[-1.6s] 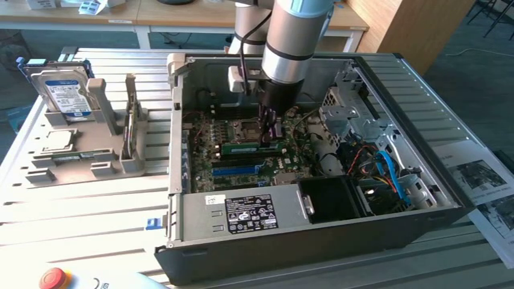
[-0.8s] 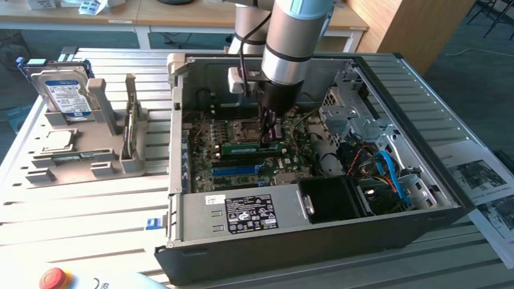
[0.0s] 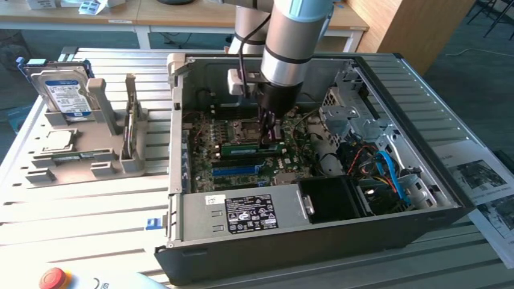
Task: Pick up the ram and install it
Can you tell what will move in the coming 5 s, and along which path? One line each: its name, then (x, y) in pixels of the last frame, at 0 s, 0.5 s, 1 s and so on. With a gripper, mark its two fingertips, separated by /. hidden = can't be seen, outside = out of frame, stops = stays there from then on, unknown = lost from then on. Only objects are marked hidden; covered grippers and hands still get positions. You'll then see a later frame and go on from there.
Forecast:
gripper: (261, 147)/(262, 148) (261, 148)/(261, 149) (261, 149)/(261, 150) (261, 149)/(261, 150) (261, 149)/(261, 150) (260, 147)/(261, 151) (260, 146)/(262, 153) (260, 146)/(262, 153) (260, 144)/(262, 152) (261, 140)/(263, 148) (262, 136)/(264, 144)

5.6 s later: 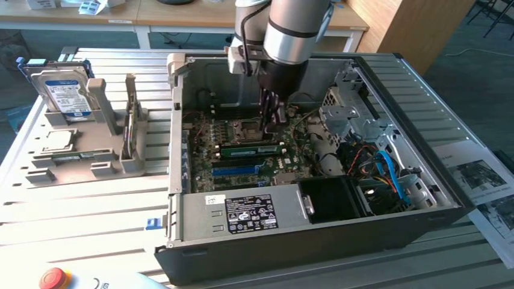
gripper: (263, 131)/(265, 138) (264, 126)/(266, 133) (265, 121)/(267, 129) (265, 117)/(268, 125) (266, 113)/(268, 121) (267, 110)/(269, 117) (267, 110)/(269, 117) stops

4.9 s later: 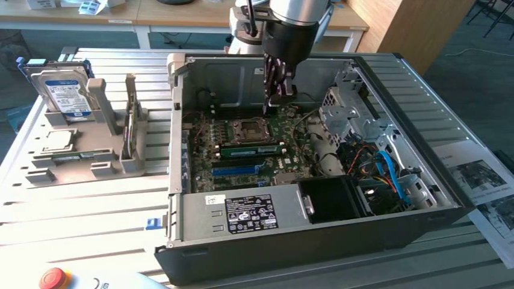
gripper: (268, 113)/(268, 113) (268, 113)/(268, 113) (269, 113)/(269, 113) (270, 113)/(270, 113) (273, 113)/(273, 113) (284, 113)/(284, 113) (285, 113)/(285, 113) (288, 113)/(288, 113) stops

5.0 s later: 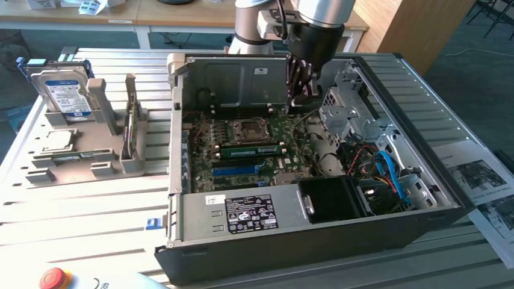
gripper: (290, 113)/(290, 113) (290, 115)/(290, 115) (289, 118)/(289, 118) (288, 121)/(288, 121) (288, 124)/(288, 124) (287, 127)/(287, 127) (286, 129)/(286, 129) (286, 132)/(286, 132) (285, 134)/(285, 134) stops

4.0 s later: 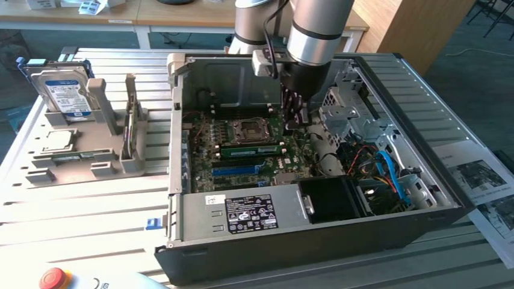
gripper: (285, 134)/(285, 134) (285, 135)/(285, 135) (285, 136)/(285, 136) (285, 137)/(285, 137) (285, 137)/(285, 137) (285, 139)/(285, 139) (283, 141)/(283, 141) (282, 143)/(283, 144) stops

